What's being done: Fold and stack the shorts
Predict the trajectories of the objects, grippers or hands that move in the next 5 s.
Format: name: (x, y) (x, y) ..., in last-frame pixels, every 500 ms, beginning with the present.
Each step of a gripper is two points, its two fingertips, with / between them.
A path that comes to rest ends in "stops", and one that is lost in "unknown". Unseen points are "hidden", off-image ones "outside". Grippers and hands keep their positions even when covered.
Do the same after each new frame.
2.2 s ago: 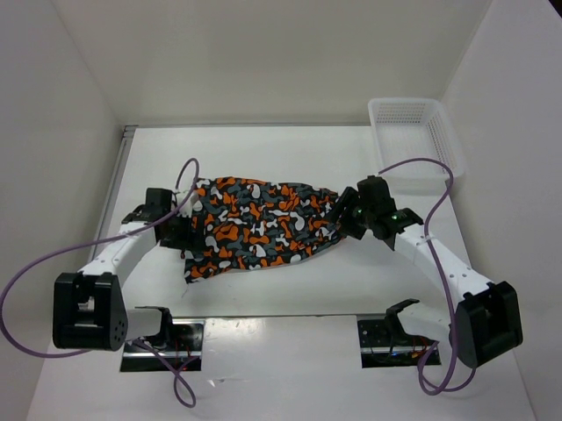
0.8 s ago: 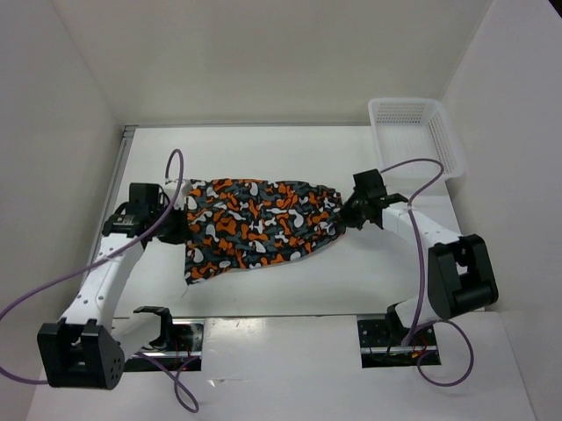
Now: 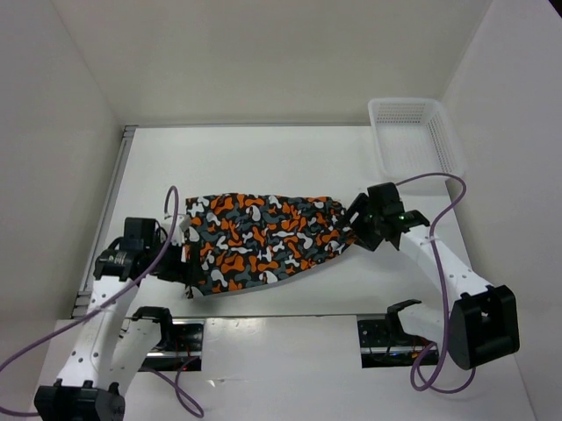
orange camouflage shorts: (263, 241) (263, 241) (262, 240) (256, 237) (256, 237) (256, 236) (258, 233) (272, 225) (271, 221) (260, 222) (252, 226)
robot's left gripper: (180, 271)/(204, 276) (213, 243)/(213, 243) (212, 244)/(212, 244) (189, 214)/(189, 214) (221, 243)/(225, 244) (223, 243)/(225, 244) (220, 236)/(222, 237) (188, 227)/(190, 227) (211, 221)/(211, 221) (220, 223)/(220, 223) (220, 222)/(220, 222)
robot's right gripper: (337, 224)/(355, 240) (335, 218)/(335, 218) (331, 238)/(331, 238) (308, 224)/(327, 237) (333, 213)/(353, 231) (335, 237)/(350, 257) (336, 240)/(336, 240) (351, 217)/(351, 218) (317, 183)/(317, 183) (270, 200)/(270, 200) (240, 218)/(240, 218)

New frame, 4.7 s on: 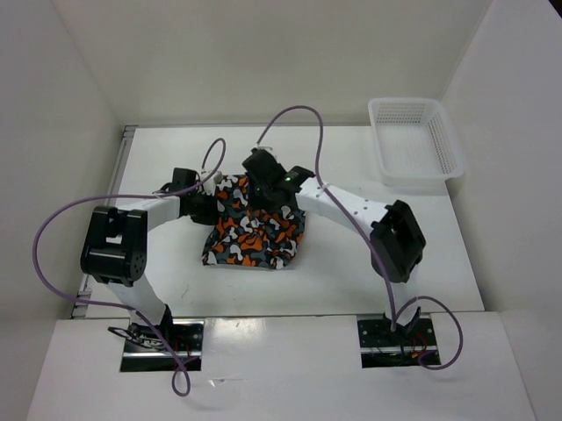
orange camouflage shorts: (256, 224) (250, 227) (249, 227) (249, 227) (249, 227) (247, 226) (235, 225) (231, 225) (234, 225) (238, 227) (239, 227)
robot's left gripper: (220, 223)/(220, 223) (219, 223)/(219, 223) (215, 224)/(215, 224) (206, 193)/(214, 195) (228, 207)/(248, 214) (235, 206)/(235, 206) (221, 208)/(221, 208) (216, 210)/(216, 210) (217, 211)/(217, 211) (220, 214)/(220, 214) (200, 213)/(219, 215)
robot's right gripper: (250, 205)/(251, 205) (233, 219)/(233, 219) (213, 221)/(234, 215) (263, 210)/(274, 210) (278, 217)/(294, 219) (281, 225)/(304, 232) (273, 233)/(292, 239) (263, 232)/(275, 236) (269, 228)/(269, 228) (279, 220)/(288, 223) (290, 223)/(294, 224)

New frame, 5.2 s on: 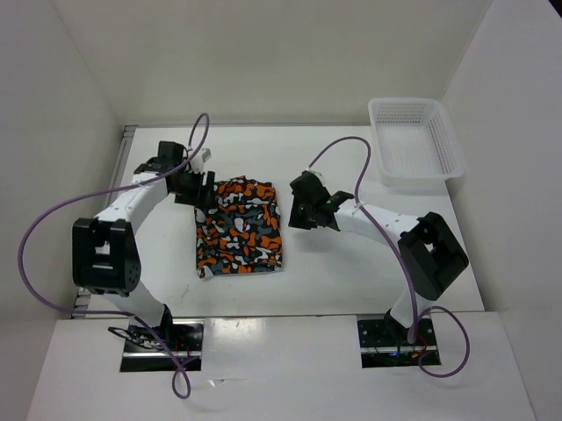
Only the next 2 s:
robot's left gripper: (199, 204)/(216, 206) (193, 203)/(216, 209) (195, 214)/(219, 220) (190, 190)/(209, 198) (192, 195)/(218, 204)
robot's right gripper: (290, 224)/(290, 224) (271, 216)/(298, 219) (288, 209)/(315, 213) (321, 196)/(348, 204) (310, 210)/(339, 217)

